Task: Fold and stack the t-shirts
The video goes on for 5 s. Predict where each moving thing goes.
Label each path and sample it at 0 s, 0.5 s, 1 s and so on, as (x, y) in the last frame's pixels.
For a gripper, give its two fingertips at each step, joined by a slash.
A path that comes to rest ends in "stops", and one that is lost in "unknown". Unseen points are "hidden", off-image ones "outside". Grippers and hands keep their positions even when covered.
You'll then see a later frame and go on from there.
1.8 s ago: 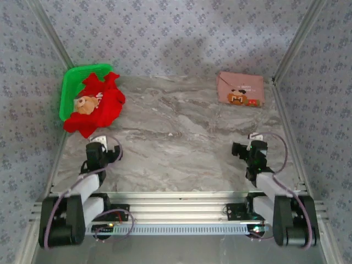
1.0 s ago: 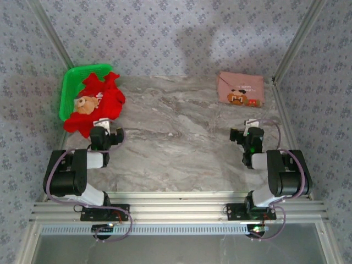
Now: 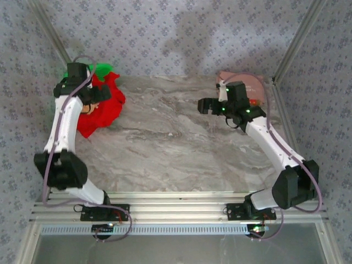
red t-shirt with teddy bear print: (97, 104) (97, 104) (97, 104) (101, 95) (131, 104) (175, 128) (178, 128) (167, 132) (166, 133) (167, 133) (185, 124)
robot's left gripper: (84, 102)/(105, 95) (92, 101)/(108, 95) (105, 106)/(112, 102) (106, 91)/(106, 91) (116, 27)/(116, 27) (178, 62)/(178, 62) (171, 80)/(171, 80) (122, 138)/(130, 128) (131, 144)/(144, 134) (134, 155)/(140, 151) (154, 108)/(154, 108)
robot's right gripper: (200, 104)/(219, 104) (185, 109)/(202, 108) (184, 107)/(202, 106) (184, 104)/(202, 103) (198, 96)/(215, 101) (223, 106)/(239, 114) (213, 116)/(229, 123) (196, 126)/(214, 132) (188, 127)/(202, 130) (195, 130)/(197, 130) (217, 112)/(218, 112)

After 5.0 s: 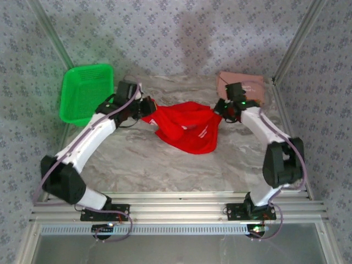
red t-shirt with teddy bear print: (185, 124) (181, 125) (172, 132) (169, 137) (171, 137) stops
robot's left gripper: (154, 108)/(154, 108) (133, 119)/(133, 119) (124, 122)/(124, 122) (132, 127)/(133, 127) (133, 114)/(136, 112) (131, 149)/(142, 142) (138, 156)/(145, 151) (148, 157)/(155, 153) (142, 162)/(149, 157) (144, 161)/(151, 156) (146, 161)/(150, 159)
robot's right gripper: (218, 111)/(218, 111) (229, 120)/(229, 120) (223, 126)/(224, 126) (220, 133)/(220, 133) (217, 120)/(218, 120) (209, 113)/(223, 119) (204, 128)/(219, 133) (206, 130)/(220, 134) (207, 132)/(222, 137) stops

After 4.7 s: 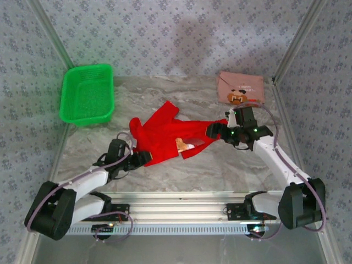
red t-shirt with teddy bear print: (172, 135) (172, 135) (172, 134) (172, 134) (174, 134) (180, 135) (183, 138) (184, 139) (174, 115) (168, 106) (170, 118)
robot's left gripper: (145, 160)/(151, 157) (149, 159)/(149, 159) (141, 128)/(141, 128) (125, 120)/(125, 120) (114, 120)/(114, 120) (112, 130)/(112, 130) (120, 146)/(120, 146) (120, 147)/(120, 147) (112, 90)/(112, 90) (123, 128)/(123, 128) (124, 158)/(124, 158)
robot's right gripper: (208, 133)/(222, 137) (203, 140)/(216, 144) (188, 154)/(196, 157) (199, 149)/(200, 150) (245, 136)/(245, 136) (246, 150)/(255, 154) (221, 113)/(232, 118) (215, 122)/(217, 123) (211, 80)/(211, 80) (219, 125)/(225, 126) (227, 139)/(235, 146)

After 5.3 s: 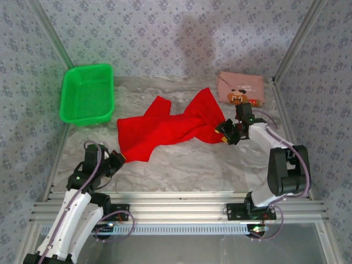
red t-shirt with teddy bear print: (171, 125) (170, 124) (170, 122) (172, 124) (177, 134) (177, 134) (177, 133) (176, 127) (174, 113) (172, 99) (168, 73)
robot's left gripper: (123, 158)/(123, 158) (122, 158)/(122, 158) (119, 152)/(119, 152) (115, 129)/(115, 129) (119, 164)/(119, 164) (120, 162)/(120, 162) (120, 160)/(120, 160) (116, 146)/(116, 146) (93, 87)/(93, 87) (109, 60)/(109, 60) (110, 1)/(110, 1)
robot's right gripper: (217, 131)/(222, 138) (216, 128)/(220, 136) (217, 122)/(217, 123) (225, 116)/(226, 116) (233, 162)/(238, 169) (233, 156)/(236, 162) (230, 156)/(233, 160) (235, 148)/(236, 148) (260, 100)/(260, 100) (254, 88)/(254, 88) (255, 16)/(255, 16)

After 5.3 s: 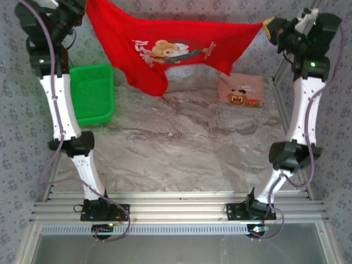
red t-shirt with teddy bear print: (164, 48) (177, 92) (171, 122) (169, 128) (169, 122) (169, 120) stops
robot's left gripper: outside (121, 78)/(121, 78) (113, 158)/(113, 158) (110, 173)/(110, 173) (104, 145)/(104, 145) (104, 136)/(104, 136) (111, 125)/(111, 125) (114, 118)/(114, 118) (113, 116)/(123, 110) (110, 142)/(122, 132) (110, 150)/(117, 140)
robot's right gripper: (266, 23)/(266, 23) (248, 104)/(248, 104) (238, 156)/(238, 156) (239, 164)/(240, 164) (242, 141)/(242, 141) (238, 132)/(238, 132) (238, 132)/(238, 132) (238, 133)/(238, 133) (235, 129)/(241, 136) (234, 139)/(243, 148) (228, 146)/(235, 152)

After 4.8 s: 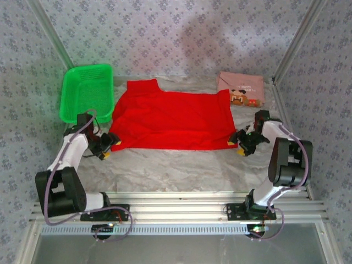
red t-shirt with teddy bear print: (171, 118) (171, 118) (171, 120) (174, 127) (176, 132) stops
robot's left gripper: (110, 153)/(119, 144) (111, 147)/(118, 139) (113, 140)/(113, 139) (108, 147)/(109, 147) (106, 149)/(116, 141) (128, 159)/(136, 149) (135, 157)/(141, 148) (137, 158)/(141, 151) (140, 151)/(140, 150) (145, 136)/(145, 136) (152, 134)/(152, 134)
robot's right gripper: (229, 144)/(237, 152) (230, 144)/(235, 149) (233, 145)/(233, 145) (239, 154)/(240, 154) (238, 151)/(248, 159) (214, 140)/(227, 149) (208, 141)/(221, 149) (206, 140)/(220, 147) (205, 139)/(218, 146) (202, 140)/(216, 147) (201, 142)/(215, 148)

